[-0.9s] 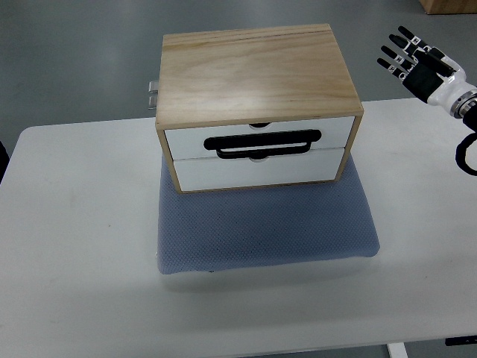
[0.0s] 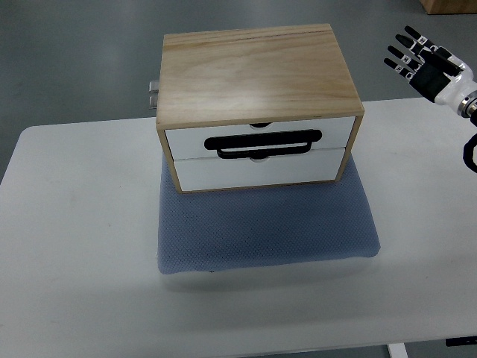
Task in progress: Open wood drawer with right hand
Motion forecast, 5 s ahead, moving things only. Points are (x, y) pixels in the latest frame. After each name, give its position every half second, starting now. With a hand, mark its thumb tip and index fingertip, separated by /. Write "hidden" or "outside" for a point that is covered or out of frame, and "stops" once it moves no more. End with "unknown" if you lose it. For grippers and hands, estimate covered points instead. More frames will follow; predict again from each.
black and white robot hand: (422, 52)/(406, 27) (432, 54)/(420, 26) (439, 52)/(427, 18) (421, 32)/(416, 5) (370, 110)/(328, 55) (320, 163)/(259, 97) (290, 181)/(233, 123) (288, 190)/(235, 137) (288, 192)/(242, 139) (288, 196)/(243, 142) (292, 211)/(241, 159)

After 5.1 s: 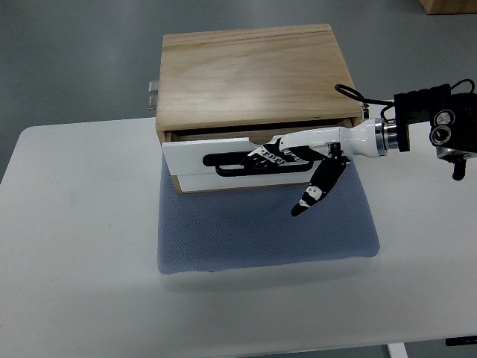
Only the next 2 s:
white-fronted wooden drawer with black handle: (261, 148) (264, 158) (265, 163) stops
black and white robot hand: (293, 215)/(241, 163) (303, 235)/(245, 181) (313, 248)/(248, 192) (340, 216)/(278, 165) (389, 43)/(381, 28)

